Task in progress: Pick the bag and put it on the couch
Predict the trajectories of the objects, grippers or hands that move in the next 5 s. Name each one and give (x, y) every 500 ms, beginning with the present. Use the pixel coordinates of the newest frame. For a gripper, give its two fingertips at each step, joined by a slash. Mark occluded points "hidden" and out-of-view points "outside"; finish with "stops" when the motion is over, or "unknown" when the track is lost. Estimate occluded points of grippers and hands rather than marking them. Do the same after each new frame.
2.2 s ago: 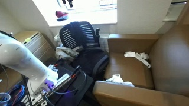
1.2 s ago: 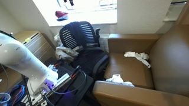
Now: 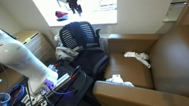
gripper: (81, 17)/(75, 14) (81, 29)/(75, 26) (81, 32)/(76, 29) (85, 38)/(82, 35) (86, 43)/(84, 40) (86, 47)/(86, 44) (86, 48)/(85, 46) (88, 47)/(87, 43) (89, 47)/(88, 44) (88, 50)/(88, 46) (88, 50)/(88, 47)

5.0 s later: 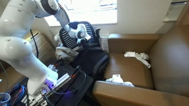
black and grey backpack: (90, 63) (90, 63) (90, 63) (91, 62) (92, 60) (93, 59) (102, 56) (111, 58) (119, 60) (135, 68) (143, 77)
gripper: (88, 50)/(88, 47) (89, 51)/(89, 47) (89, 52)/(89, 50) (90, 51)/(90, 50) (93, 42)/(93, 42) (97, 30)/(97, 30) (102, 24)/(103, 24) (106, 24)/(106, 23) (120, 24)/(121, 23) (148, 25)/(151, 23) (151, 24)/(157, 20)

